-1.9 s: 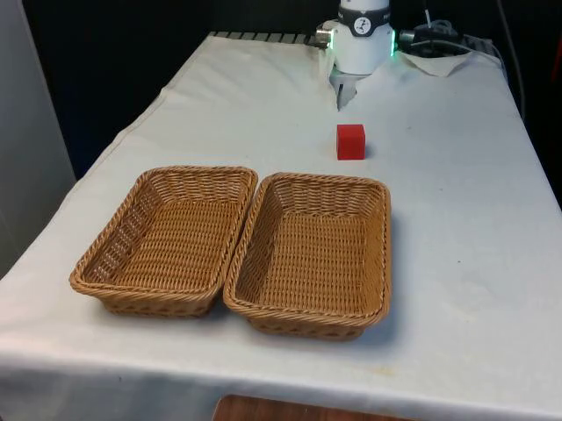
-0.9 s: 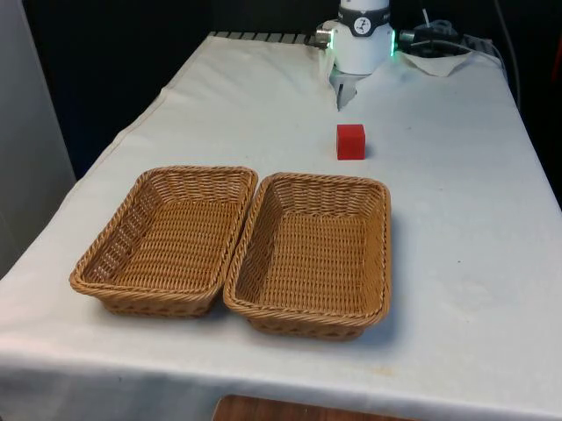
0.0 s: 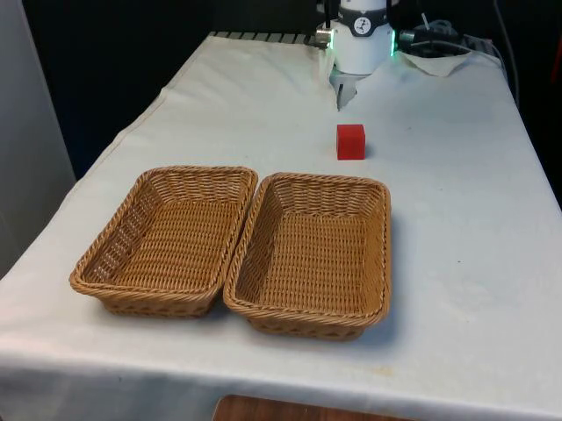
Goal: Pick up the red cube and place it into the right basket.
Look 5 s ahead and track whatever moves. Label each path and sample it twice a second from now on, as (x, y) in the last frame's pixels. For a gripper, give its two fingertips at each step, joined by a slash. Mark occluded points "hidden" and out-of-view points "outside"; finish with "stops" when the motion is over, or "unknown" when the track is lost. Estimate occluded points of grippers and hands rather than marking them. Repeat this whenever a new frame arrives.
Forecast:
red cube: (350, 142) (350, 142) (350, 142) (350, 142) (350, 142) (350, 142) (350, 142) (350, 142) (355, 142) (362, 142) (365, 129)
black two-finger gripper: (328, 27)/(389, 22) (327, 57)/(385, 53) (325, 75)/(381, 72) (323, 93)/(377, 91) (321, 111)/(373, 111) (322, 118)/(374, 118) (323, 125)/(375, 125) (327, 132)/(379, 132) (339, 138)/(382, 138) (347, 143)/(378, 142) (349, 129)/(381, 128)

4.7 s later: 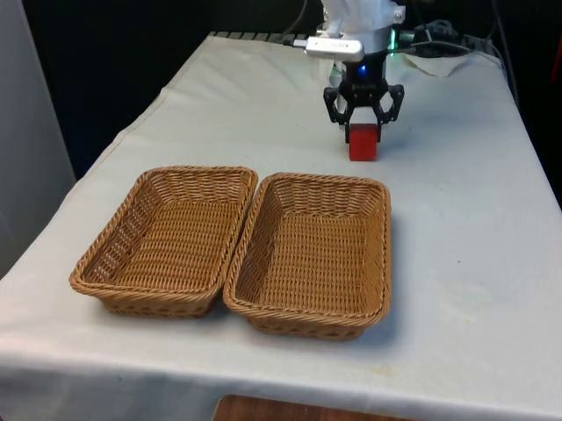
red cube: (363, 142) (366, 120) (363, 98) (345, 82) (320, 73) (295, 70) (267, 81) (246, 104) (233, 132) (206, 159) (183, 183)
black two-finger gripper: (348, 142)/(379, 141) (350, 121)/(383, 118) (345, 100)/(380, 96) (327, 84)/(363, 80) (302, 74)/(339, 71) (276, 71)/(314, 69) (247, 80)/(286, 82) (225, 103)/(265, 105) (212, 130)/(252, 134) (186, 155)/(224, 162) (163, 179)/(202, 187)

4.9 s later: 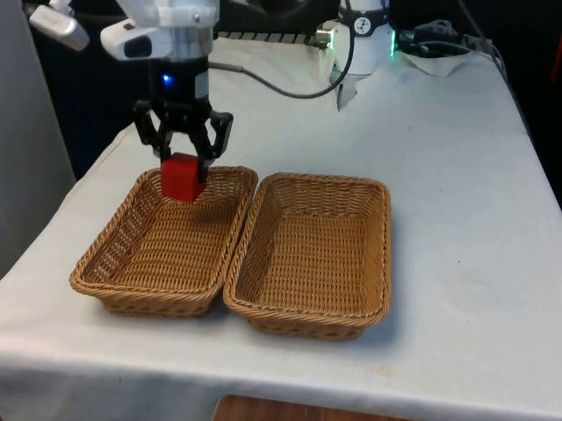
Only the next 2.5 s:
red cube: (184, 177) (183, 208) (180, 216) stops
black two-finger gripper: (163, 173)/(202, 181) (163, 203)/(201, 210) (155, 197)/(210, 208) (152, 187)/(212, 199) (174, 161)/(237, 174) (192, 137)/(259, 147)

